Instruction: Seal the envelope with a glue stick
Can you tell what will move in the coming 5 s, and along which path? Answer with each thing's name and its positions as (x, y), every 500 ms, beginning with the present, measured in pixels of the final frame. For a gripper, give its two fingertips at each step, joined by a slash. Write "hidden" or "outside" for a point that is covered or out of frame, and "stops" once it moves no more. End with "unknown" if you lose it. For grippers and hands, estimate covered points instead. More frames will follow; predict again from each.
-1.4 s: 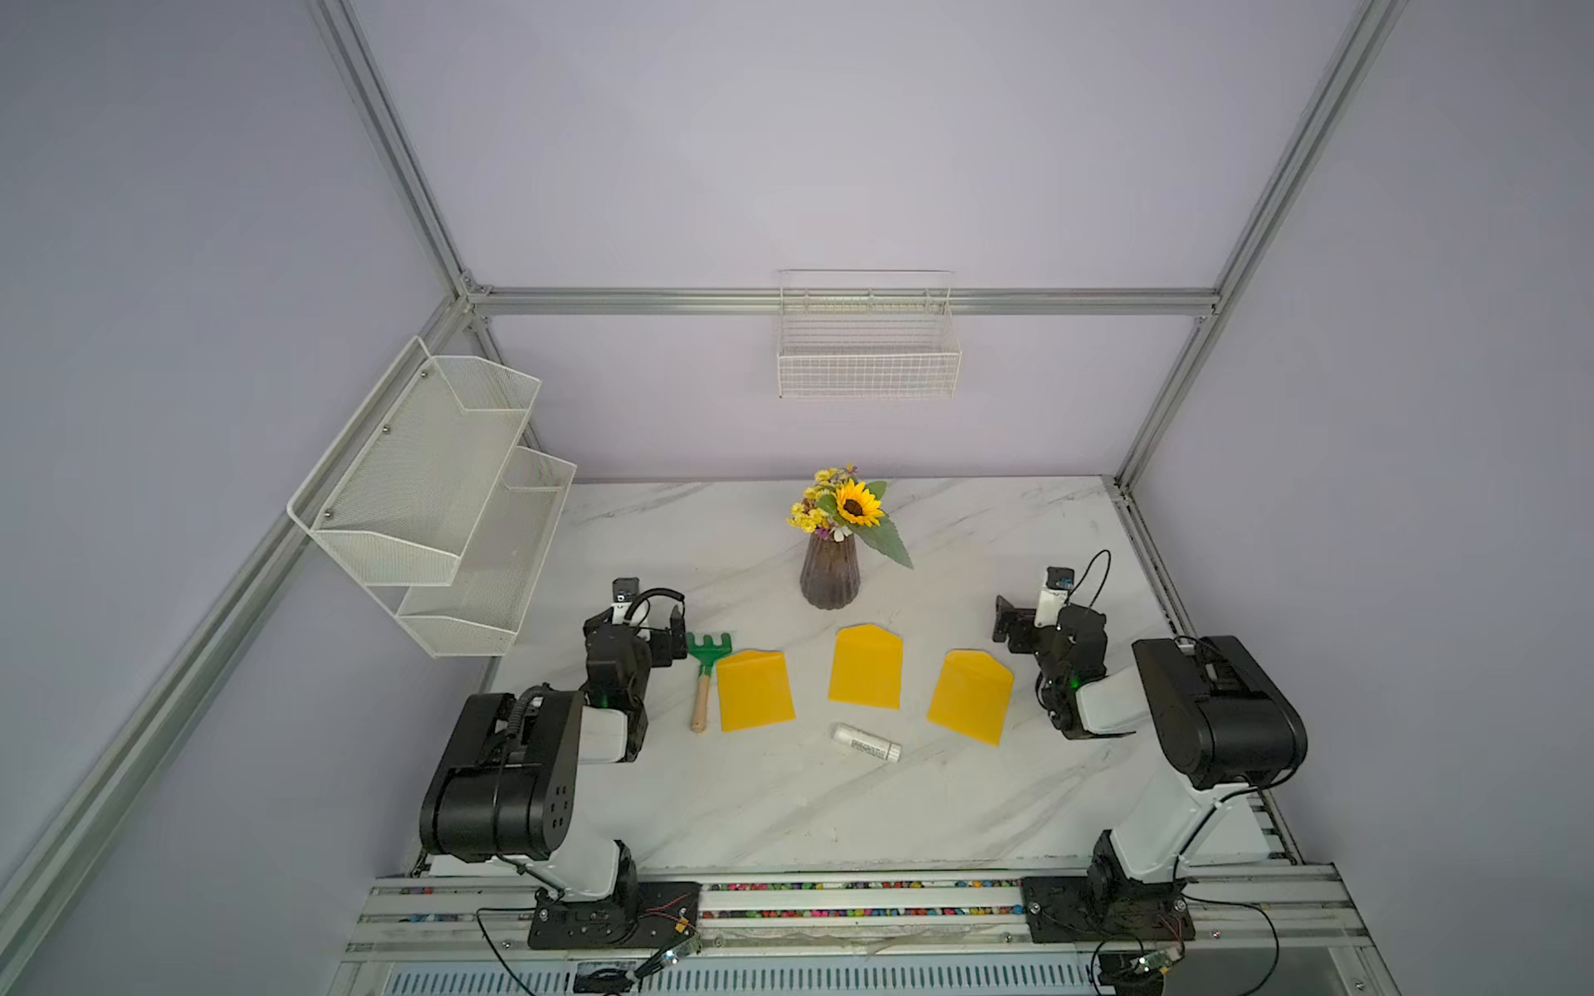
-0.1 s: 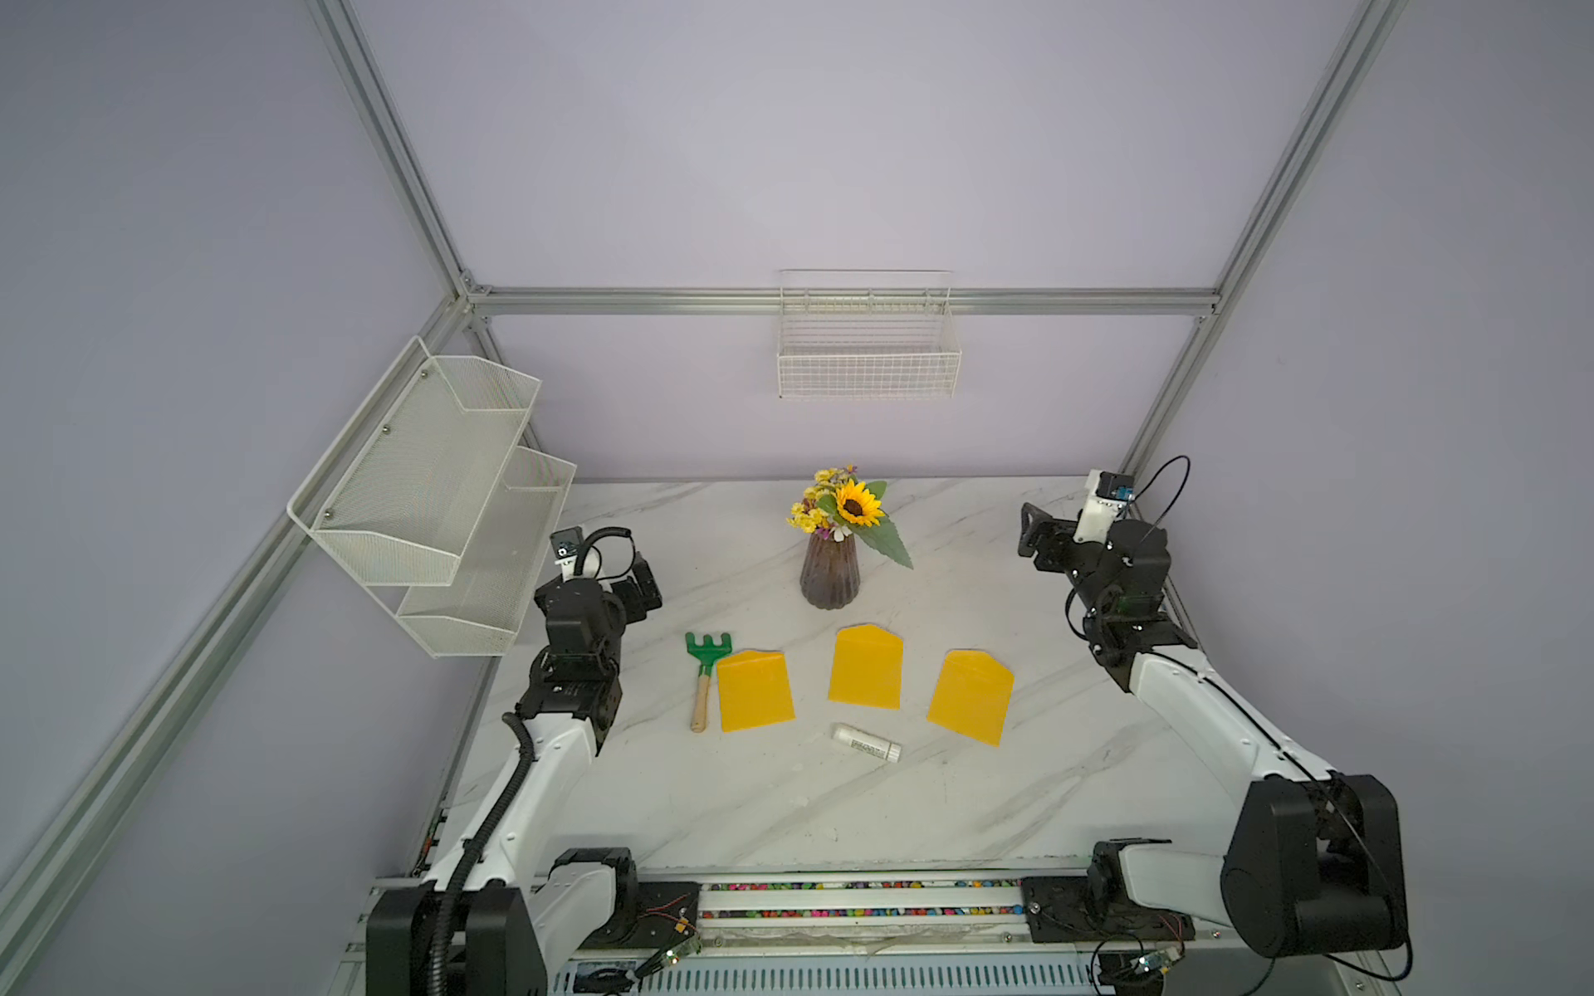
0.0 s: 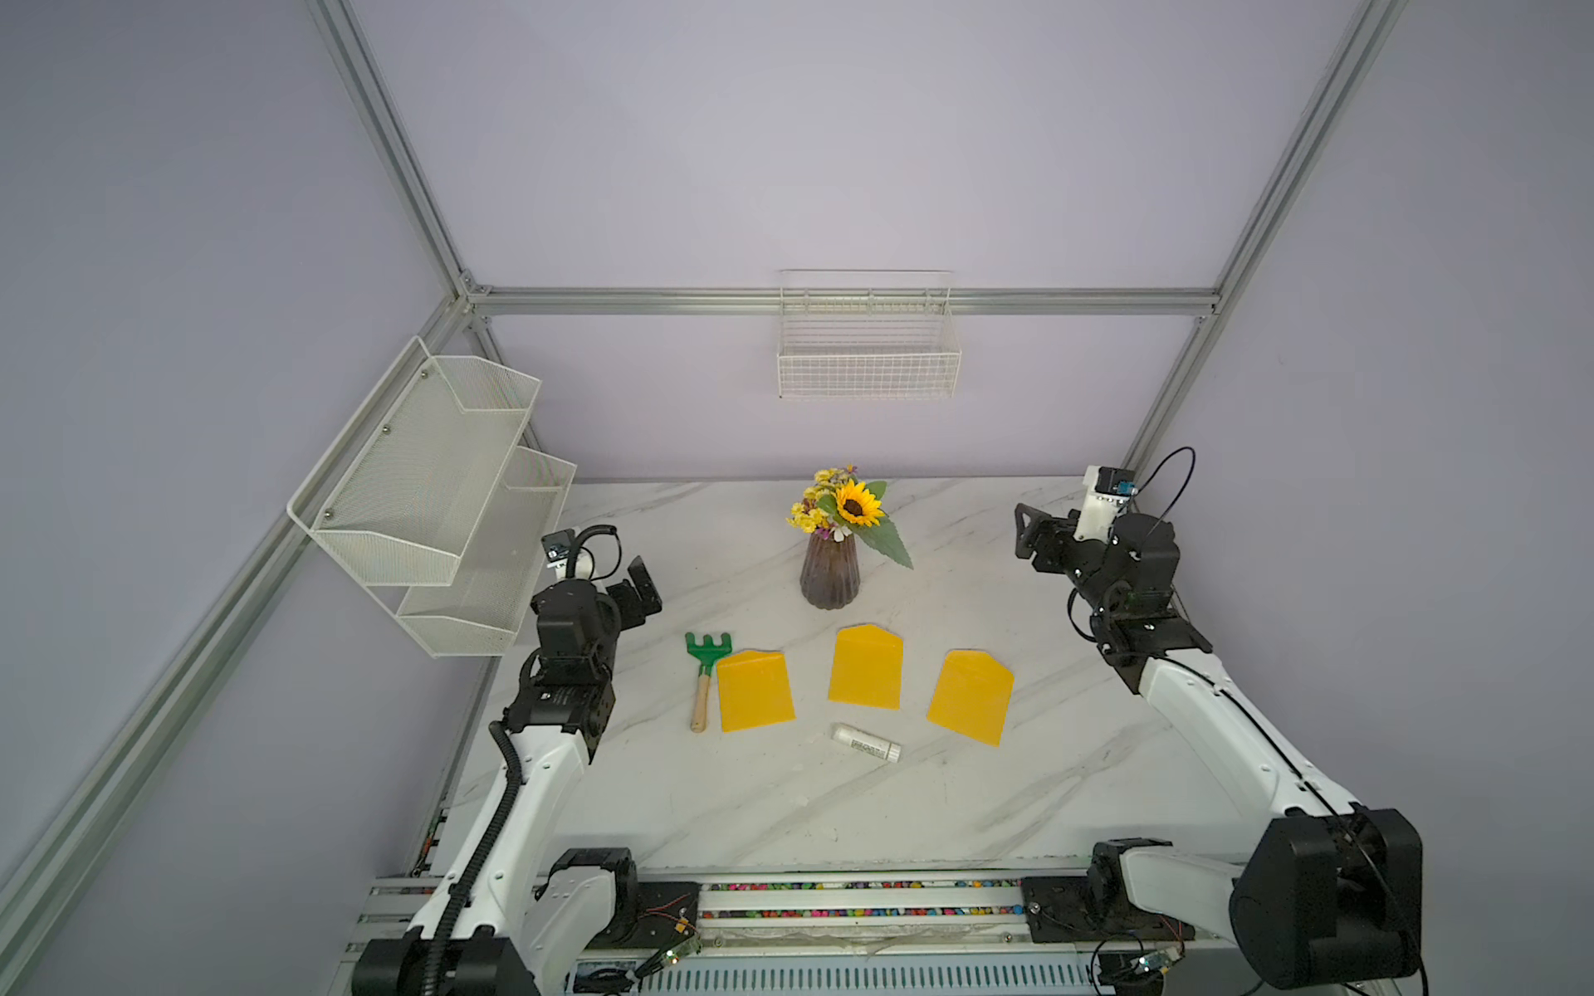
white glue stick: (867, 742) (867, 742) (867, 742) (867, 742) (865, 744) (862, 725) (862, 694) stops
clear glue stick cap: (842, 732) (842, 732) (842, 732) (842, 732) (840, 736) (839, 713) (837, 679) stops
robot's left gripper: (573, 581)/(640, 561) (615, 610)/(678, 598) (616, 616)/(680, 607) (614, 617)/(679, 609) (614, 617)/(679, 609) (638, 613)/(697, 611) (730, 578)/(768, 606) (799, 626)/(815, 661) (834, 656)/(842, 680) (832, 673)/(836, 686) (832, 670)/(836, 682)
robot's right gripper: (1018, 509)/(1067, 514) (917, 613)/(955, 600) (876, 727)/(891, 699) (879, 762)/(890, 734) (876, 769)/(884, 749) (877, 755)/(884, 739) (872, 715)/(879, 696) (861, 723)/(865, 701) stops

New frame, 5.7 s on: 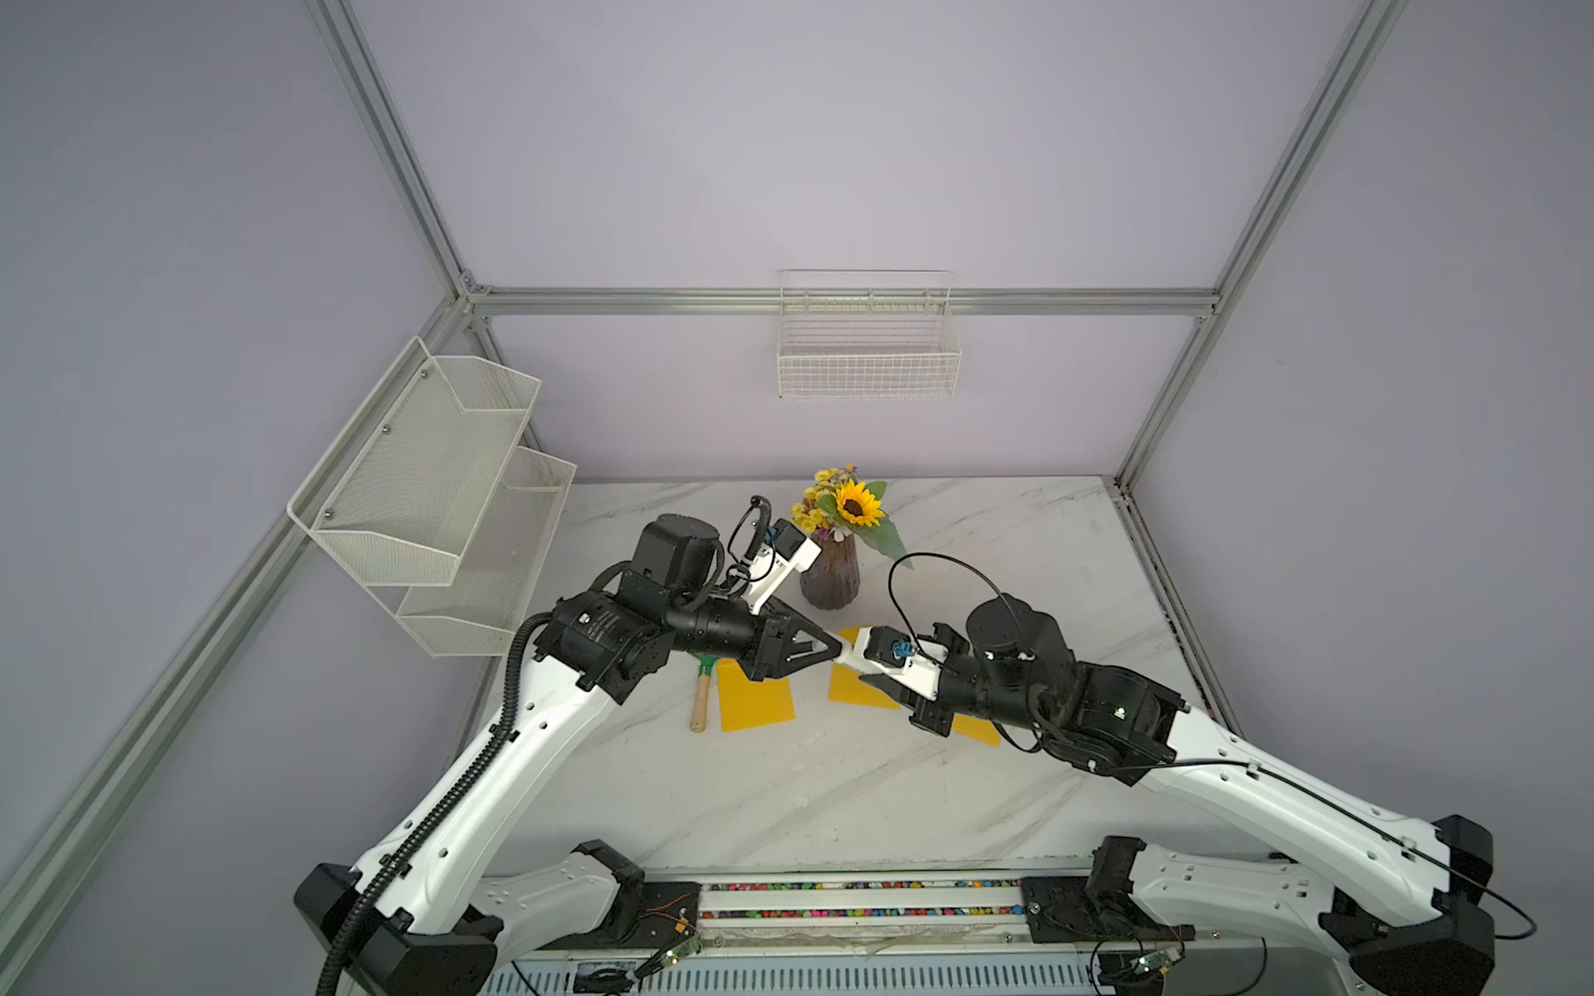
white glue stick: (872, 665) (881, 661) (887, 657) (890, 657) (894, 652) (894, 640) (902, 630) (904, 633) (903, 637) (902, 630) (909, 614)
clear glue stick cap: (842, 650) (850, 646) (855, 642) (858, 639) (861, 635) (855, 629) (839, 635) hidden hidden (750, 635) (750, 635)
robot's left gripper: (832, 644)/(840, 651) (839, 639)/(847, 644) (843, 638)/(851, 641) (846, 637)/(854, 641) (852, 631)/(860, 635) (847, 629)/(854, 631) (819, 626)/(830, 628) (761, 616)/(773, 618) (748, 633)/(759, 634) (738, 625)/(766, 628) (746, 536)/(779, 542)
robot's right gripper: (865, 674)/(872, 652) (874, 670)/(882, 648) (881, 666)/(888, 645) (884, 665)/(892, 644) (891, 660)/(900, 639) (905, 650)/(915, 630) (913, 646)/(923, 628) (917, 653)/(927, 635) (915, 658)/(926, 639) (912, 655)/(923, 637) (911, 633)/(923, 613)

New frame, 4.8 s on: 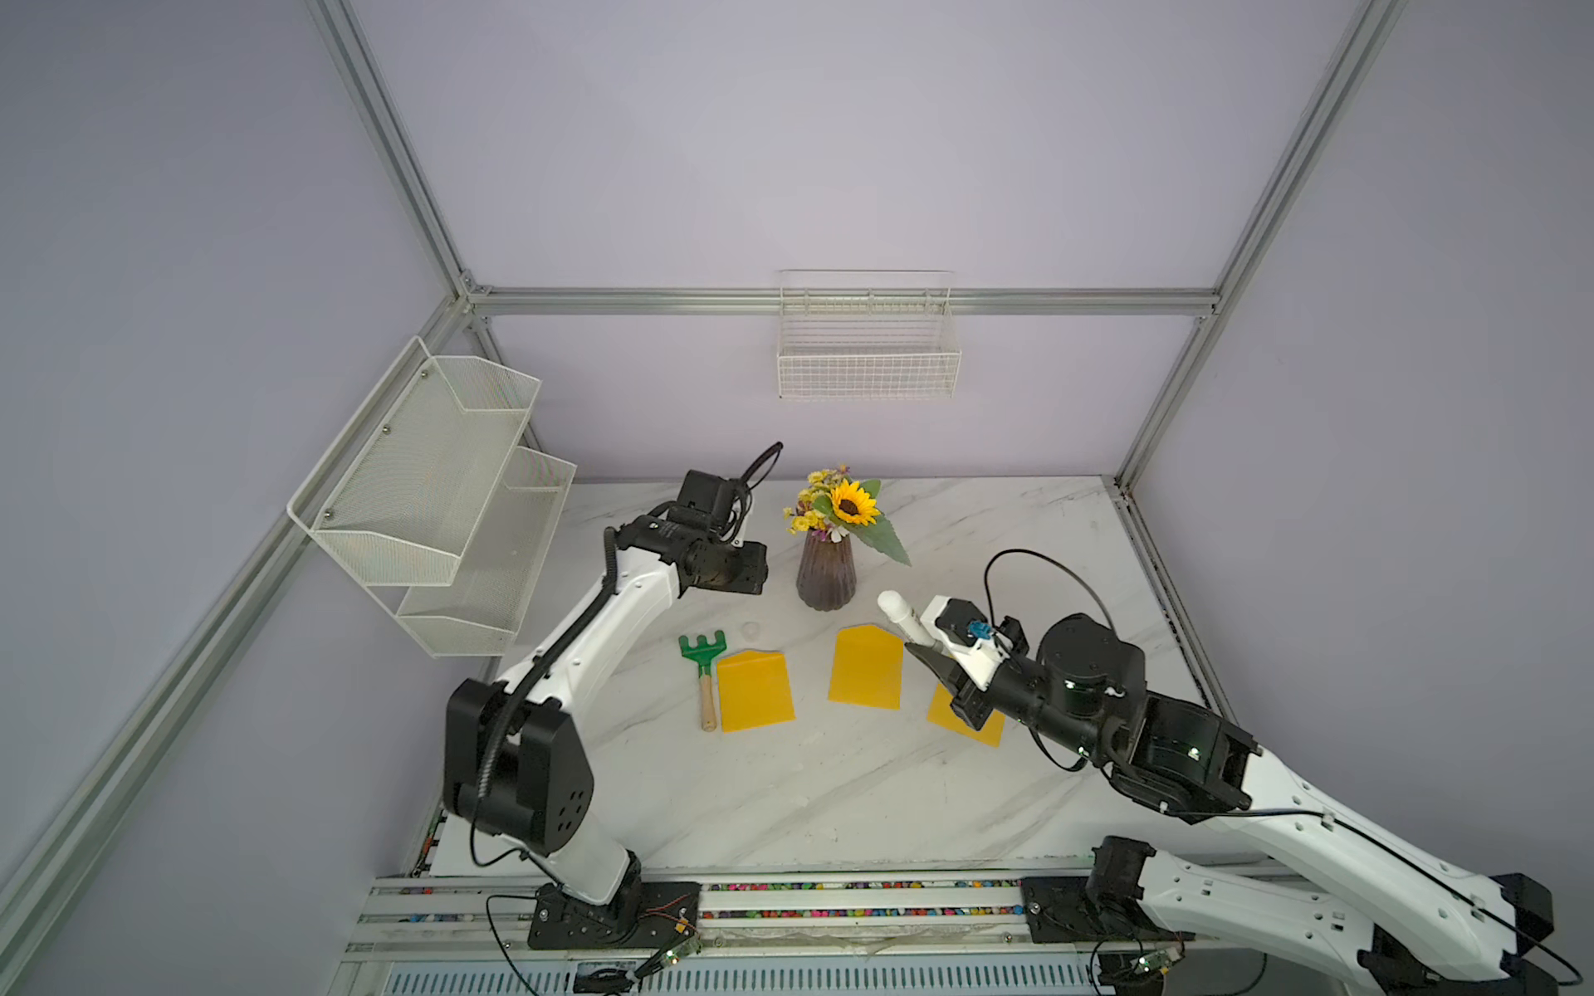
white glue stick: (907, 620) (912, 605) (898, 598) (890, 593) (885, 590) (880, 558) (862, 513) (835, 478) (829, 471) (859, 483) (883, 492)
robot's left gripper: (736, 571)/(767, 574) (792, 532)/(816, 551) (833, 549)/(839, 602) (884, 566)/(885, 618) (904, 575)/(905, 607) (908, 568)/(909, 590) (872, 476)/(872, 488) (847, 449)/(843, 458) (842, 445)/(839, 455) (879, 457)/(875, 474) (901, 462)/(896, 480)
robot's right gripper: (908, 644)/(921, 626) (901, 634)/(912, 612) (885, 631)/(894, 607) (874, 628)/(882, 604) (871, 627)/(879, 604) (875, 616)/(883, 593) (887, 572)/(910, 526) (855, 532)/(874, 501) (856, 518)/(870, 497) (891, 529)/(889, 517) (913, 532)/(895, 522)

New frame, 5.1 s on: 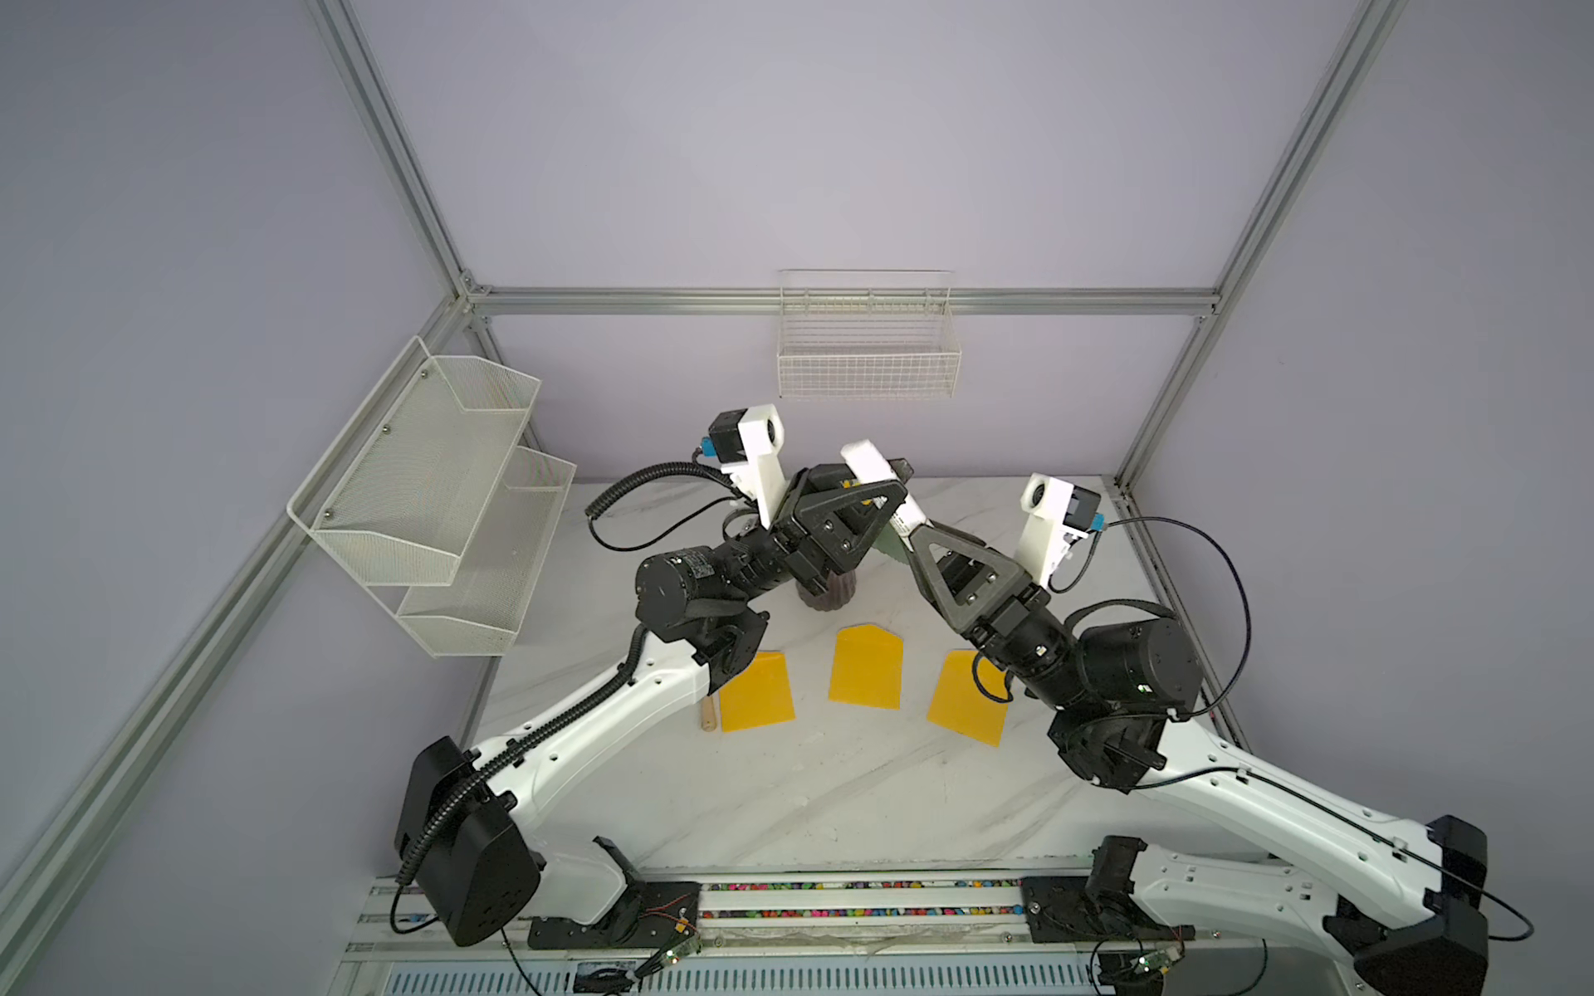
white glue stick: (887, 493) (864, 485) (852, 481) (852, 483) (847, 481) (842, 480) (837, 478) (912, 483) (1014, 488) (1060, 524) (1076, 539)
robot's left gripper: (905, 469)/(901, 485) (872, 461)/(871, 465) (864, 465)/(864, 464) (860, 463)/(861, 462) (857, 462)/(857, 461) (852, 458)/(852, 457) (845, 459)/(844, 456) (842, 497)/(857, 495) (884, 542)/(912, 553) (921, 583)/(946, 601) (944, 616)/(959, 643)
robot's right gripper: (914, 535)/(898, 522) (925, 507)/(945, 475) (861, 517)/(900, 473) (852, 516)/(887, 480) (841, 514)/(872, 484) (828, 496)/(854, 471) (827, 490)/(847, 471) (892, 494)/(914, 479) (1001, 499)/(1023, 492) (1075, 536)/(1093, 537) (1071, 545)/(1089, 547)

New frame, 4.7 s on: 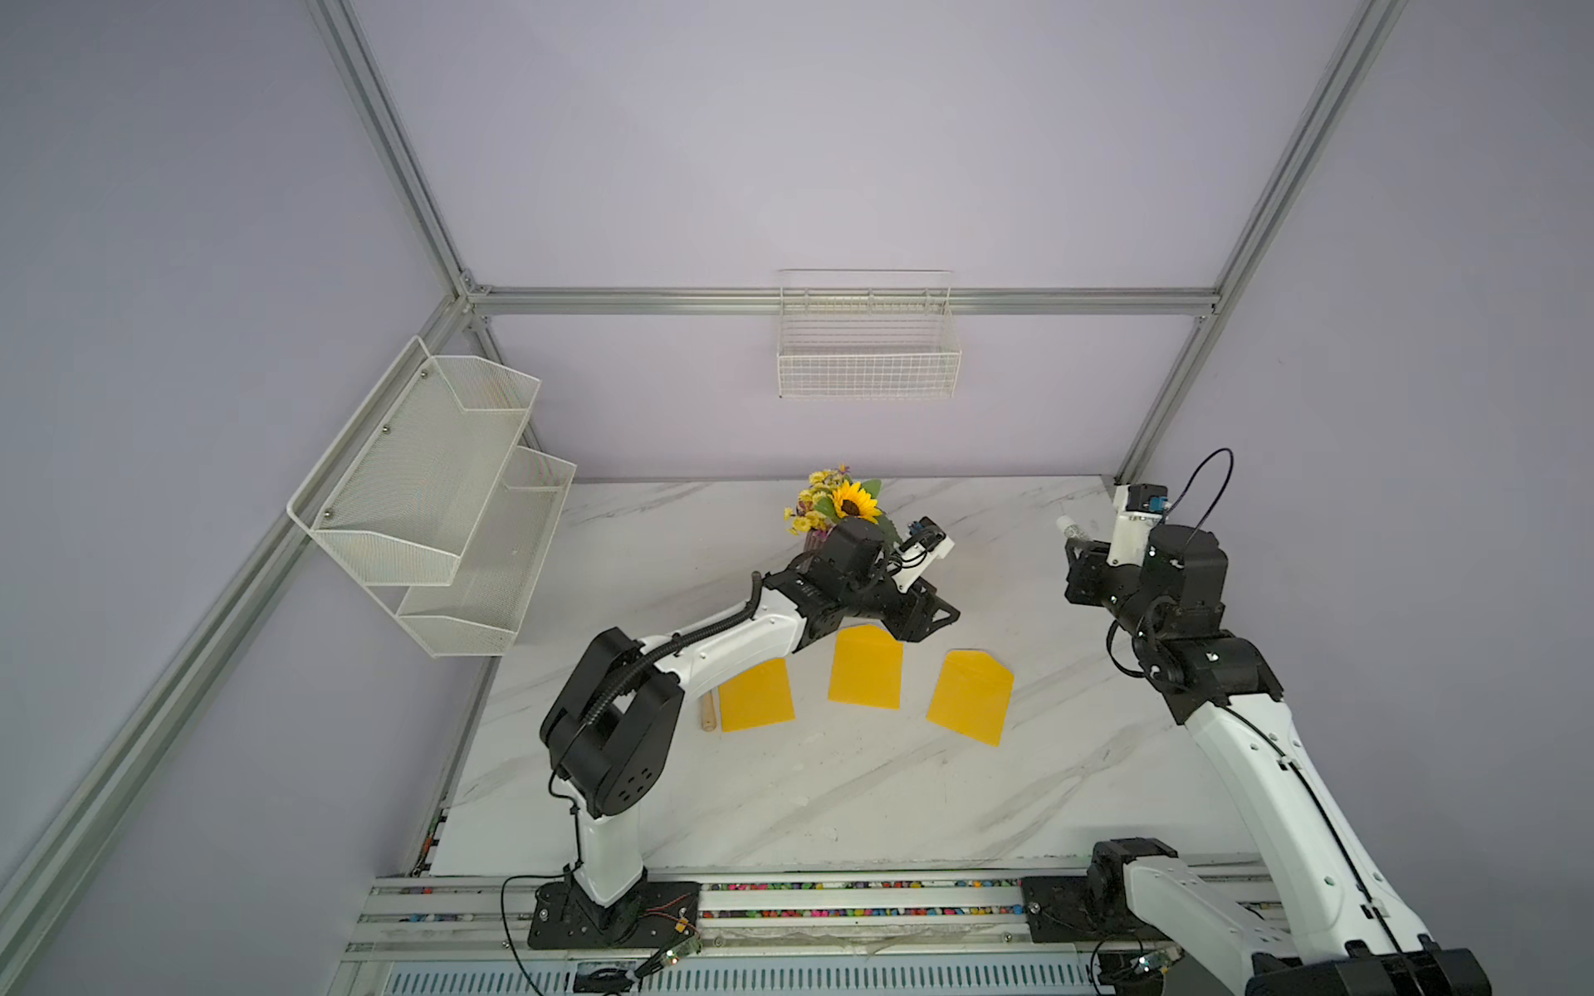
white glue stick: (1079, 538) (1075, 540) (1073, 540) (1074, 540) (1079, 540) (1077, 541) (1074, 542) (1072, 543) (1070, 543) (1068, 543) (1054, 564)
yellow envelope: (971, 695) (971, 695) (971, 695) (971, 695) (971, 695) (976, 701) (983, 713) (988, 720) stops
robot's left gripper: (937, 593)/(959, 615) (947, 622)/(960, 649) (956, 622)/(970, 654) (957, 635)/(970, 665) (959, 642)/(972, 671) (958, 658)/(967, 683) (949, 689)/(957, 708) (934, 708)/(943, 725) (936, 707)/(945, 722) (942, 702)/(949, 713) (950, 715)/(950, 716)

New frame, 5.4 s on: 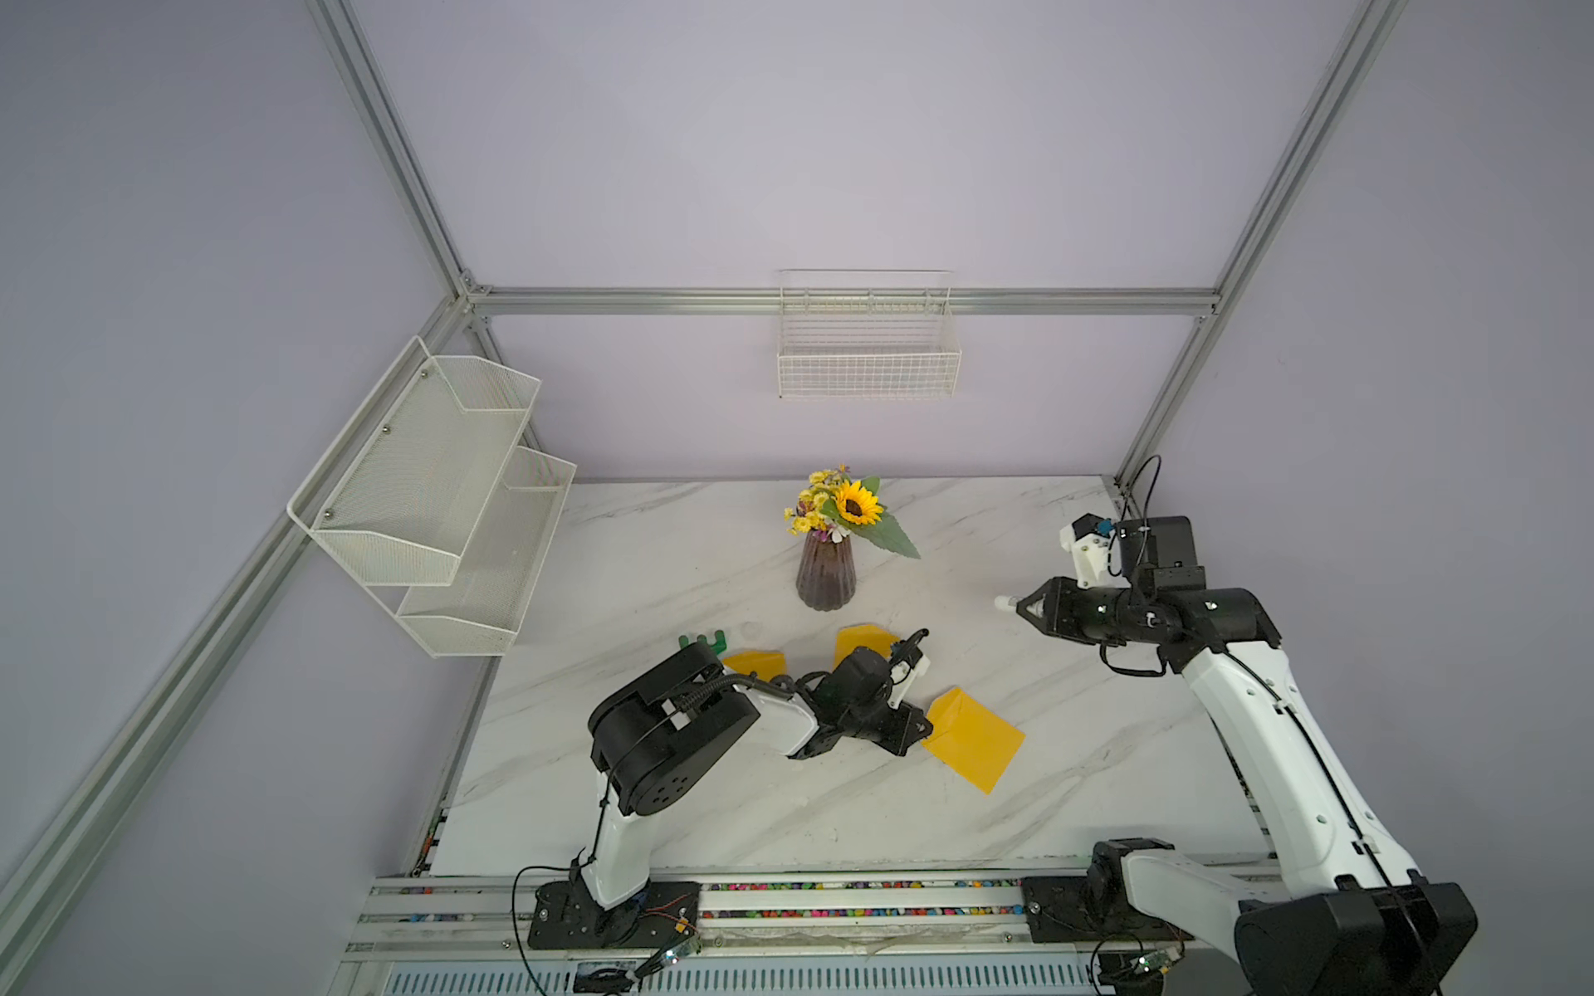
white glue stick: (1026, 608) (1009, 651) (988, 683) (966, 715) (960, 713) (967, 710) (963, 711) (961, 707) (965, 705) (981, 705) (981, 705)
robot's right gripper: (1021, 608)/(1035, 612) (989, 686)/(1007, 687) (966, 703)/(984, 701) (960, 724)/(977, 724) (952, 720)/(969, 721) (971, 712)/(988, 711) (959, 714)/(976, 714) (948, 716)/(966, 716) (956, 726)/(974, 725) (970, 715)/(986, 714) (971, 716)/(988, 714)

